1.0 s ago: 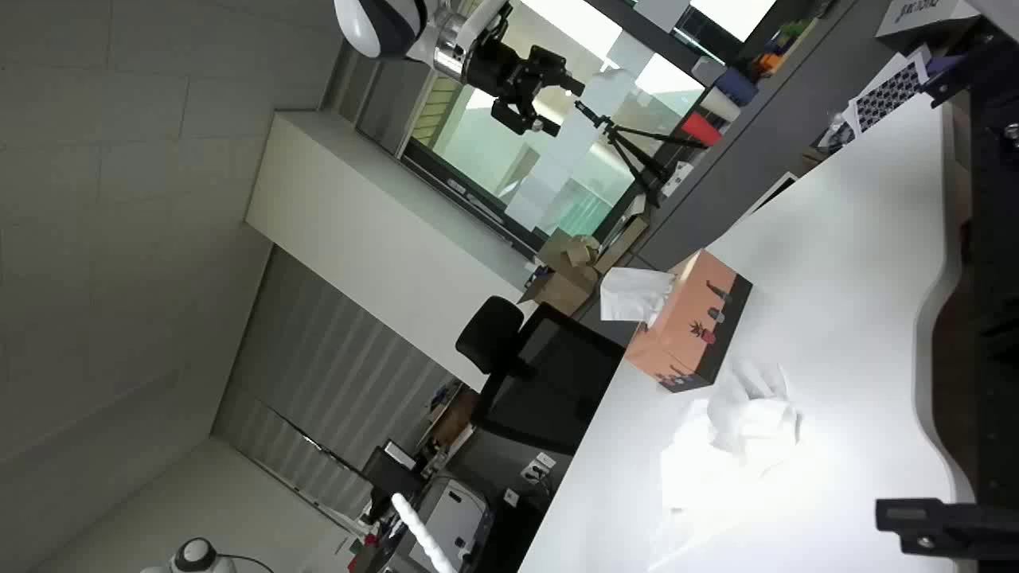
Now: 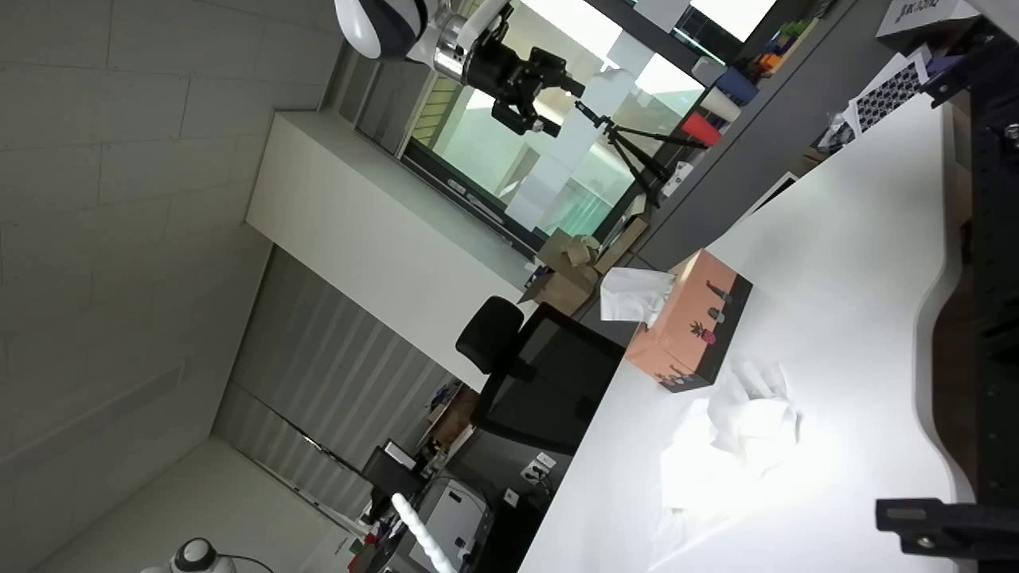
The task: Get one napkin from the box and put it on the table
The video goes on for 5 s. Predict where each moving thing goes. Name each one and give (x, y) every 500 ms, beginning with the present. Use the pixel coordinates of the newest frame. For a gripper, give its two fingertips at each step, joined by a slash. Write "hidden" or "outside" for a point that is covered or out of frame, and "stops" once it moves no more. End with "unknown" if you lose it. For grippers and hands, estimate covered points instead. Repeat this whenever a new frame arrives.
white paper napkin: (635, 296) (635, 296) (635, 296) (635, 296) (635, 296) (635, 296) (635, 296) (635, 296) (633, 294) (626, 288) (614, 297)
black two-finger gripper: (581, 89)/(557, 131) (594, 139)/(582, 161) (598, 178)/(589, 193) (602, 215)/(596, 223) (602, 216)/(596, 226) (604, 227)/(597, 249) (615, 266)/(598, 289) (628, 290)/(617, 298) (627, 289)/(622, 292) (612, 271)/(608, 275) (589, 271)/(585, 276)

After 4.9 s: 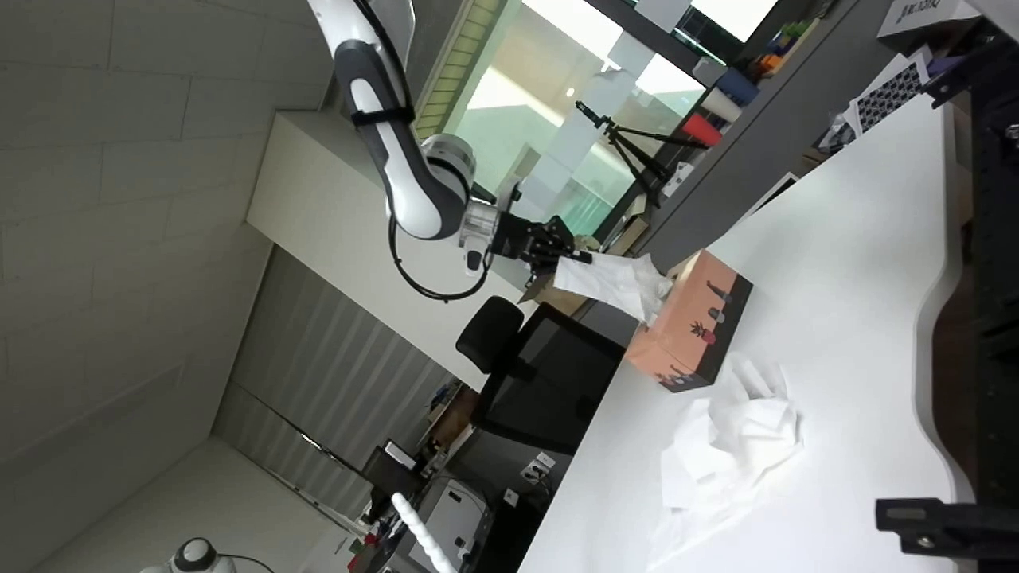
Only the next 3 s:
white paper napkin: (615, 283) (611, 333) (607, 383) (668, 423) (721, 440) (731, 439) (720, 439)
black two-finger gripper: (591, 258)/(588, 263) (582, 307)/(579, 312) (574, 356)/(570, 361) (638, 403)/(634, 407) (702, 427)/(697, 428) (729, 420)/(697, 423) (726, 411)/(662, 417)

